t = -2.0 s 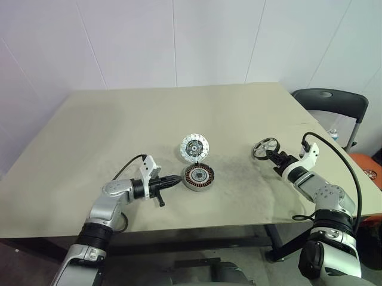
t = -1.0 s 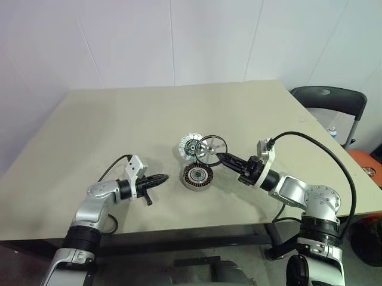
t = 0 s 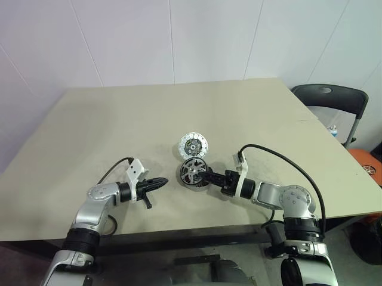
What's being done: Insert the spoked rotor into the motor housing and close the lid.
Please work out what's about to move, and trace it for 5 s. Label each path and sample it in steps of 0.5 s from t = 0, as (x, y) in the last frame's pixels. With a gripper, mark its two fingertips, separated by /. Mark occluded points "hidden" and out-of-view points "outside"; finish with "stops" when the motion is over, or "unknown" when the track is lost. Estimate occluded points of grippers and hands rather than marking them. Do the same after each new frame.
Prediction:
spoked rotor: (194, 172) (198, 167) (201, 164) (202, 169) (203, 171) (202, 171) (201, 171) (199, 172) (191, 176) (168, 181) (172, 182)
round silver motor lid: (193, 147) (189, 148) (186, 150) stops
right gripper: (198, 173)/(200, 176) (202, 168)/(204, 171) (205, 165)/(207, 168) (207, 170)/(208, 172) (208, 173)/(209, 175) (207, 172)/(208, 175) (205, 170)/(207, 175) (205, 167)/(209, 176) (210, 167)/(213, 173) (205, 176)/(209, 176) (193, 189)/(201, 182)

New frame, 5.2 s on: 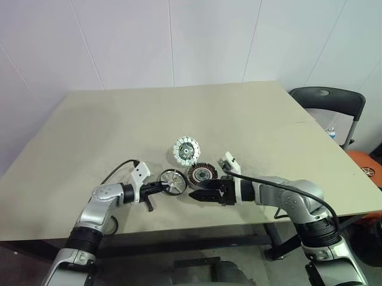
spoked rotor: (173, 182) (174, 178) (174, 174) (174, 171) (172, 170) (171, 169) (168, 168) (165, 167) (163, 167) (162, 167) (164, 164)
left gripper: (169, 184)/(169, 186) (174, 181)/(174, 184) (177, 179)/(177, 181) (178, 178)/(178, 180) (178, 178)/(178, 180) (178, 178)/(178, 180) (174, 176)/(174, 178) (169, 175)/(169, 176) stops
right gripper: (189, 194)/(198, 184) (182, 192)/(194, 177) (177, 194)/(185, 177) (177, 187)/(183, 176) (177, 182)/(181, 175) (173, 184)/(179, 173) (169, 184)/(177, 171) (166, 180)/(175, 170) (165, 176)/(169, 171) stops

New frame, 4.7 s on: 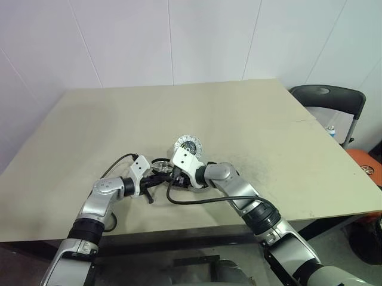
spoked rotor: (162, 167) (165, 161) (165, 161) (166, 160) (165, 160) (165, 160) (163, 163) (162, 165) (159, 160) (151, 153) (147, 142)
left gripper: (169, 175)/(169, 176) (169, 175)/(169, 176) (167, 175)/(167, 176) (157, 166)/(158, 168) (163, 160)/(166, 169) (168, 156)/(169, 173) (168, 156)/(169, 174) (167, 157)/(169, 174) (163, 153)/(166, 169) (152, 148)/(156, 160) (148, 138)/(152, 144)
right gripper: (164, 178)/(169, 169) (165, 172)/(168, 168) (167, 170)/(170, 167) (167, 170)/(169, 166) (167, 168)/(170, 165) (171, 167)/(173, 164) (172, 164)/(175, 161) (172, 163)/(175, 160) (173, 163)/(176, 161) (183, 166)/(185, 164) (199, 171)/(200, 169)

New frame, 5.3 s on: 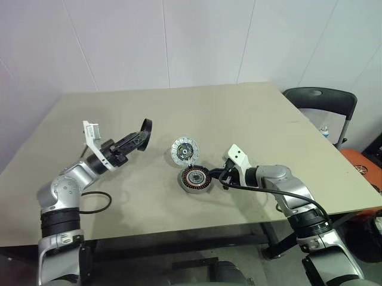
spoked rotor: (144, 135) (181, 135) (196, 151) (199, 157) (206, 164) (207, 166) (212, 169) (216, 172) (210, 172) (201, 172) (193, 172)
left gripper: (145, 132)/(149, 134) (178, 127)/(182, 129) (192, 140)/(196, 146) (194, 144)/(198, 154) (203, 150)/(206, 162) (205, 152)/(207, 166) (203, 153)/(205, 169) (199, 152)/(199, 171) (191, 152)/(191, 168) (187, 150)/(185, 165) (182, 149)/(179, 163)
right gripper: (208, 173)/(209, 172) (217, 176)/(217, 174) (219, 176)/(220, 174) (220, 176)/(220, 174) (219, 177)/(220, 175) (219, 176)/(220, 175) (220, 176)/(221, 175) (221, 177)/(221, 175) (216, 174)/(217, 173) (209, 168)/(210, 169) (202, 162)/(202, 166)

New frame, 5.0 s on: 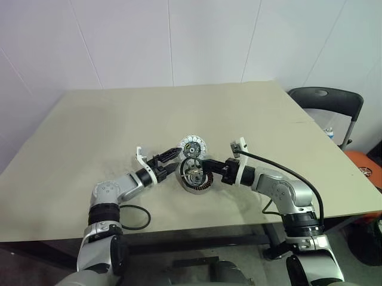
spoked rotor: (193, 172) (189, 172) (186, 173) (182, 172) (181, 172) (181, 172) (181, 173) (180, 174) (176, 178) (173, 180) (172, 182)
left gripper: (182, 149)/(179, 163) (185, 146)/(183, 161) (188, 143)/(186, 157) (184, 141)/(183, 154) (181, 141)/(180, 154) (182, 142)/(181, 154) (182, 142)/(181, 155) (182, 143)/(181, 155) (179, 143)/(178, 155) (176, 141)/(175, 153) (174, 141)/(173, 152)
right gripper: (202, 162)/(202, 166) (195, 160)/(196, 164) (190, 160)/(192, 164) (186, 162)/(189, 166) (188, 164)/(196, 165) (194, 167)/(206, 163) (189, 171)/(200, 166) (185, 175)/(194, 168) (188, 169)/(195, 164) (189, 167)/(194, 163) (178, 175)/(186, 168)

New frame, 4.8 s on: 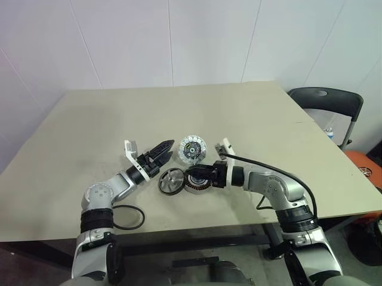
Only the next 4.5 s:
spoked rotor: (172, 182) (172, 182) (171, 182) (171, 182) (169, 182) (163, 179) (166, 176) (177, 161) (194, 166) (192, 176)
left gripper: (174, 140)/(173, 152) (174, 141)/(173, 153) (175, 141)/(173, 153) (175, 142)/(173, 153) (170, 140)/(168, 143) (167, 140)/(166, 142) (167, 140)/(165, 142) (161, 138)/(159, 139) (159, 156)/(150, 146) (159, 160)/(149, 149)
right gripper: (184, 172)/(190, 167) (169, 180)/(181, 170) (171, 184)/(183, 172) (171, 188)/(182, 174) (173, 185)/(181, 175) (173, 180)/(177, 175) (175, 178)/(179, 173) (187, 164)/(190, 164) (198, 169)/(200, 170) (202, 176)/(204, 178)

